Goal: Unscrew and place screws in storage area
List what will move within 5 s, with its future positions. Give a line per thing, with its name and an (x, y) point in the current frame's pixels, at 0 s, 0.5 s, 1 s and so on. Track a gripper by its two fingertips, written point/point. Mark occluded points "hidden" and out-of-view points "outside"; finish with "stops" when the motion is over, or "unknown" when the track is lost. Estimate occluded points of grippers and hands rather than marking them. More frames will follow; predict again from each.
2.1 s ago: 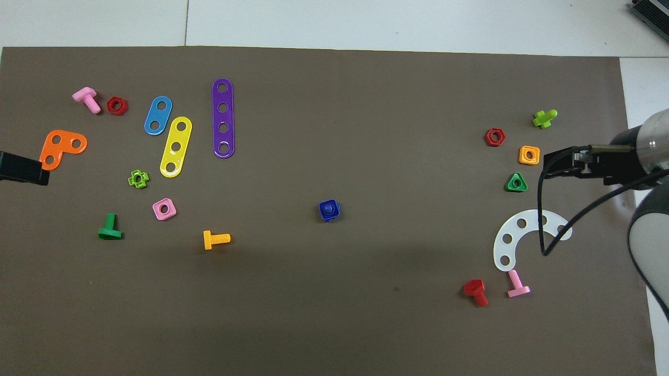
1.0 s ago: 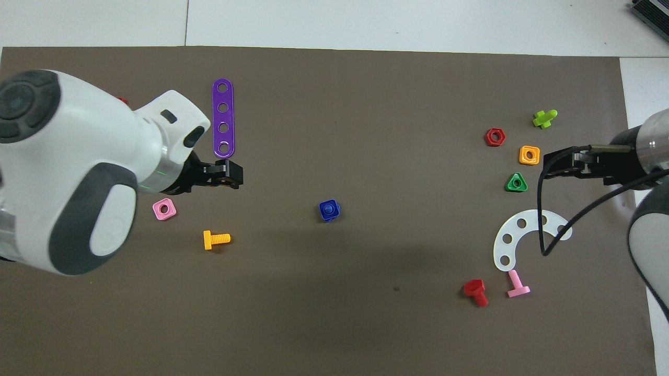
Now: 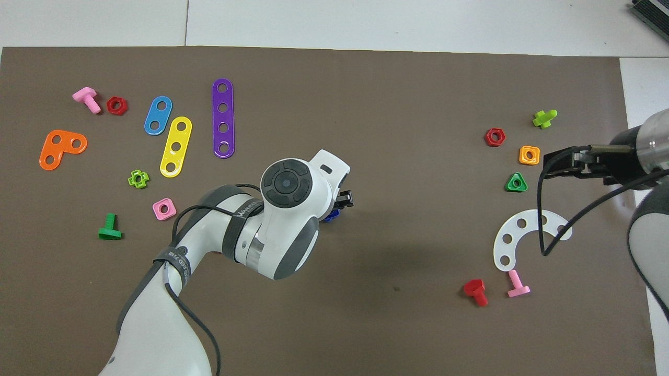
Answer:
blue square nut: (329, 210) (329, 210) hidden hidden hidden hidden (272, 164) (204, 171) (210, 182) stops
robot's left gripper: (340, 203)/(309, 210) (343, 208)/(316, 213) (344, 209)/(319, 214) (342, 211)/(325, 215) (342, 204)/(324, 208) (329, 179)/(311, 185) (253, 151)/(234, 155) (214, 174)/(197, 174) (222, 182)/(187, 181) (146, 184)/(108, 181) (69, 193)/(27, 191)
robot's right gripper: (605, 177)/(547, 172) (605, 177)/(547, 172) (605, 177)/(547, 172) (605, 177)/(547, 172) (605, 177)/(547, 172) (604, 176)/(547, 170) (532, 171)/(479, 166) (428, 174)/(384, 169) (376, 185)/(338, 181) (352, 189)/(319, 188) (346, 196)/(319, 197)

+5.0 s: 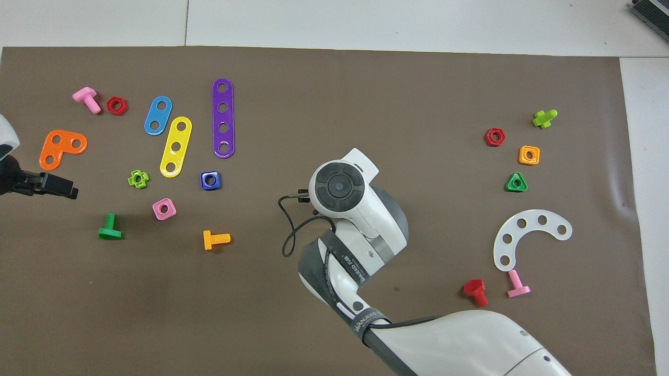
blue triangle-head screw: hidden hidden hidden (396, 188) (464, 179) (478, 178) stops
robot's left gripper: (73, 192)/(32, 190) (42, 206)/outside (57, 215)/(6, 209) (60, 215)/(9, 207) (66, 199)/(12, 193) (42, 167)/outside (34, 164)/outside (73, 159)/(10, 163) (75, 161)/(13, 165) (59, 169)/outside (64, 188)/(5, 187)
robot's right gripper: (346, 195)/(319, 196) (340, 199)/(323, 199) (339, 198)/(331, 198) (408, 182)/(400, 181) (482, 173)/(474, 172) (485, 174)/(477, 173) (490, 174)/(473, 172) (534, 160)/(493, 154) (603, 147)/(549, 136) (636, 167)/(576, 159) (629, 171)/(569, 165)

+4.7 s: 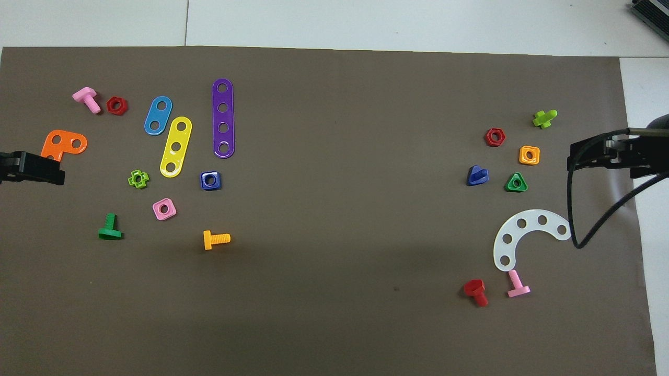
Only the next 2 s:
robot's left gripper: (57, 177)/outside (65, 191)/(7, 190) (82, 196)/(28, 195) stops
robot's right gripper: (632, 170)/(572, 164) (628, 172)/(569, 166) (629, 178)/(569, 172) (628, 184)/(568, 178) (629, 177)/(569, 171)

